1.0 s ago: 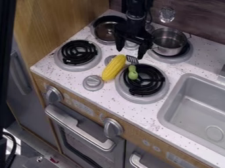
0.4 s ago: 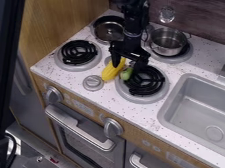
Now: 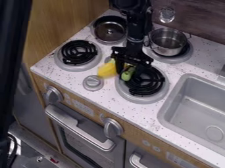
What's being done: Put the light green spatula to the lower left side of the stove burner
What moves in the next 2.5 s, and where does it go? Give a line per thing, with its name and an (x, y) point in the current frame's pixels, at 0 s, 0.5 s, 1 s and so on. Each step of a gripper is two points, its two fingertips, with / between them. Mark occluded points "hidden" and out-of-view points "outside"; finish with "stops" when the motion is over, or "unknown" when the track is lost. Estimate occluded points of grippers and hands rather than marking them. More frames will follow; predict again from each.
spatula with light green handle: (130, 69) (130, 64) (115, 40) (93, 37) (82, 44) (73, 49)
black robot gripper: (119, 73)/(137, 77) (123, 67)/(135, 71) (107, 42)/(117, 45) (85, 40)/(97, 44) (74, 49)/(87, 52) (65, 56)/(80, 60)

